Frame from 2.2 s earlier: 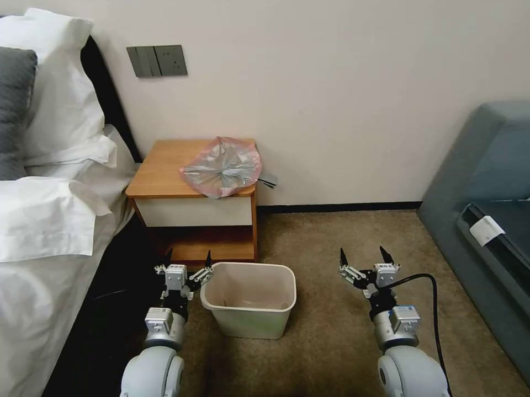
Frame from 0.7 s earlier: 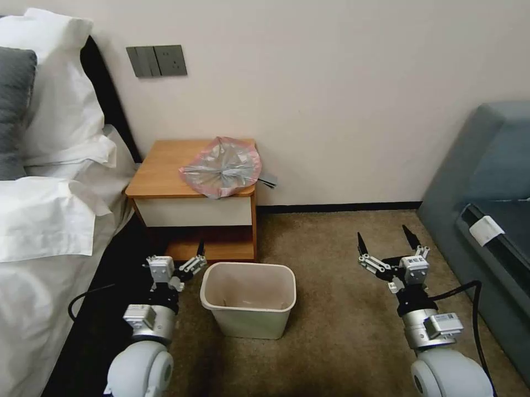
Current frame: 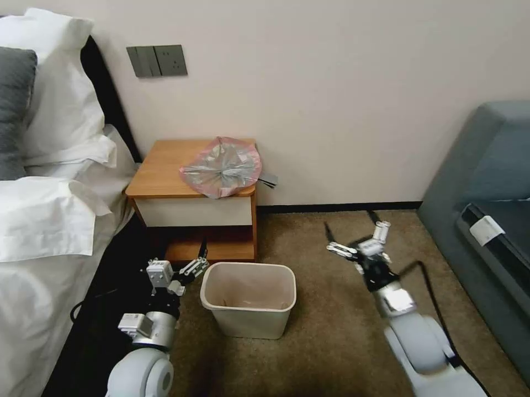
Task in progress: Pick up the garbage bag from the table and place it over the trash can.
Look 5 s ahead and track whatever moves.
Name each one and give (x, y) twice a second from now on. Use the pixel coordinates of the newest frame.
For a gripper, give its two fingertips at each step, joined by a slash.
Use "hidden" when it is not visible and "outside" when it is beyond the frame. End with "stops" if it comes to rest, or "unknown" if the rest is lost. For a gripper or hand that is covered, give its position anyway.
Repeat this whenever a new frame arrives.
gray garbage bag with pink rim: (224, 168) (224, 168) (224, 168) (224, 168) (224, 168) (222, 171) (216, 182) (214, 205) (217, 235) (220, 265) (225, 283)
robot's left gripper: (168, 240)/(205, 238) (162, 240)/(200, 237) (160, 237)/(197, 234) (157, 239)/(194, 235) (158, 240)/(195, 236) (156, 242)/(193, 238) (142, 240)/(181, 233) (134, 231)/(174, 223) (137, 233)/(177, 224) (144, 235)/(184, 227) (151, 235)/(189, 228)
robot's right gripper: (365, 207)/(327, 224) (307, 188)/(285, 213) (285, 172)/(269, 197) (272, 170)/(261, 190) (266, 177)/(263, 184) (262, 178)/(262, 178) (255, 191)/(255, 191) (250, 227)/(250, 227) (255, 273)/(255, 274) (262, 273)/(261, 275) (289, 269)/(281, 290)

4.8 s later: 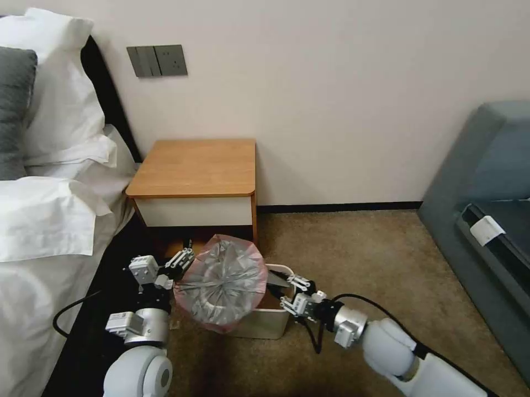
gray garbage bag with pink rim: (222, 283) (230, 282) (233, 282) (235, 281) (236, 282) (237, 282) (236, 281) (229, 285) (221, 274) (216, 263) (214, 262)
white trash can: (248, 299) (248, 299) (248, 299) (248, 299) (248, 299) (248, 299) (250, 300) (251, 302) (247, 288) (246, 273) (244, 271)
robot's left gripper: (149, 236)/(188, 229) (160, 240)/(197, 234) (205, 278)/(236, 277) (202, 267)/(230, 263) (197, 270)/(228, 266) (199, 273)/(228, 273) (206, 278)/(227, 280) (214, 284)/(220, 285) (204, 273)/(206, 273) (194, 257)/(196, 257) (195, 257)/(198, 257)
robot's right gripper: (272, 272)/(267, 286) (322, 242)/(304, 274) (320, 236)/(294, 268) (318, 245)/(291, 278) (320, 243)/(291, 275) (322, 243)/(293, 275) (325, 242)/(294, 273) (324, 241)/(293, 272) (320, 233)/(285, 265) (294, 236)/(257, 252) (260, 256)/(227, 275)

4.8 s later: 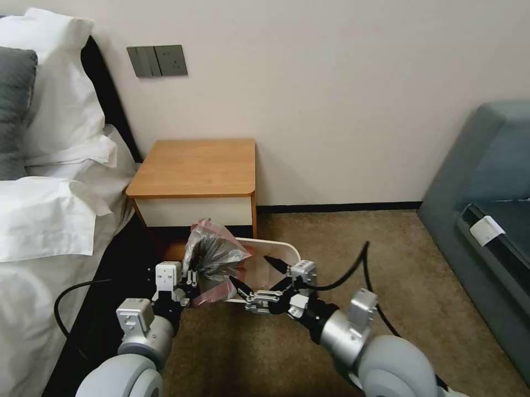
gray garbage bag with pink rim: (214, 261) (214, 263) (213, 265) (213, 265) (216, 268) (229, 268) (241, 272) (241, 272) (242, 272) (244, 269) (241, 256)
white trash can: (244, 270) (244, 273) (244, 274) (244, 274) (243, 275) (243, 269) (243, 274) (243, 271) (243, 269) (243, 269) (240, 255)
robot's right gripper: (267, 259)/(233, 278) (258, 254)/(226, 273) (245, 252)/(225, 265) (236, 260)/(232, 262) (240, 251)/(240, 251) (269, 223)/(268, 223) (293, 222)/(293, 222) (306, 229)/(294, 238) (321, 219)/(293, 241) (327, 204)/(297, 227) (312, 215)/(275, 228)

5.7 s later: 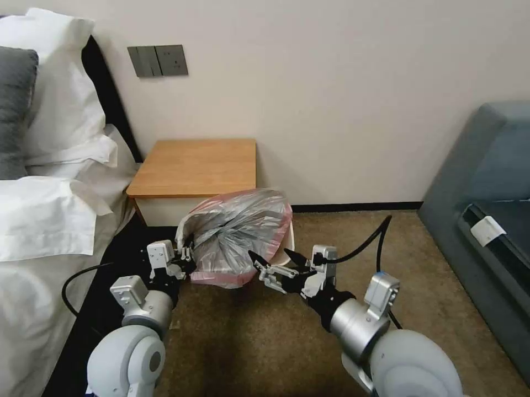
robot's right gripper: (286, 252)/(251, 254) (286, 247)/(253, 246) (275, 247)/(247, 247) (264, 242)/(254, 242) (259, 245)/(259, 245) (272, 248)/(272, 248) (287, 248)/(287, 248) (299, 238)/(299, 238) (296, 236)/(296, 236) (299, 244)/(299, 244) (317, 228)/(297, 233)

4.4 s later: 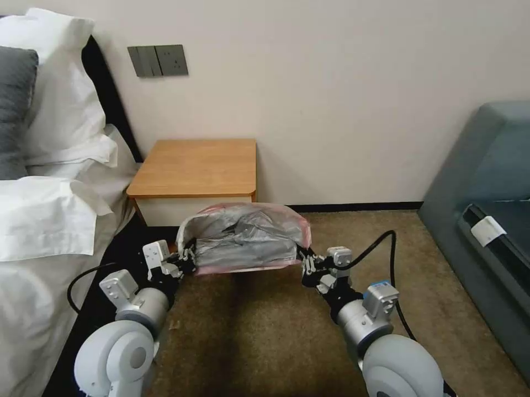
gray garbage bag with pink rim: (245, 237) (243, 233) (244, 239) (245, 244) (246, 249) (248, 249) (249, 249) (247, 243) stops
white trash can: (238, 239) (237, 237) (237, 242) (237, 248) (238, 253) (241, 255) (243, 256) (243, 246) (236, 244) stops
robot's left gripper: (193, 238)/(194, 237) (192, 238)/(194, 237) (188, 241)/(190, 241) (191, 250)/(192, 250) (190, 251)/(192, 251) (192, 252)/(193, 252) (196, 244)/(198, 244) (195, 236)/(197, 236) (191, 242)/(193, 242) stops
robot's right gripper: (298, 244)/(298, 244) (310, 234)/(296, 237) (319, 232)/(283, 244) (315, 226)/(278, 237) (303, 228)/(285, 232) (299, 224)/(299, 224) (306, 222)/(305, 222) (308, 232)/(306, 232) (324, 220)/(301, 227) (319, 241)/(286, 232) (297, 218)/(273, 254)

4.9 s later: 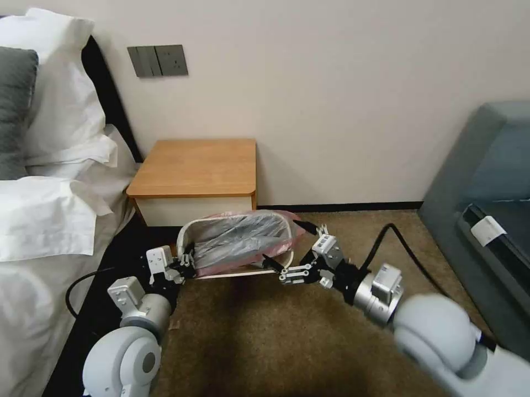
robot's left gripper: (191, 242)/(192, 242) (192, 243)/(193, 243) (191, 244)/(192, 244) (191, 241)/(192, 241) (190, 241)/(192, 241) (190, 241)/(191, 241) (190, 239)/(191, 239) (194, 238)/(195, 238) (201, 242)/(202, 242) (204, 242)/(205, 241) (198, 244)/(200, 244)
robot's right gripper: (295, 222)/(266, 256) (301, 216)/(288, 258) (285, 225)/(277, 258) (288, 233)/(282, 270) (286, 240)/(282, 261) (284, 252)/(284, 252) (283, 272)/(283, 272) (281, 277)/(281, 277) (288, 271)/(288, 272) (291, 269)/(291, 270) (284, 282)/(282, 298)

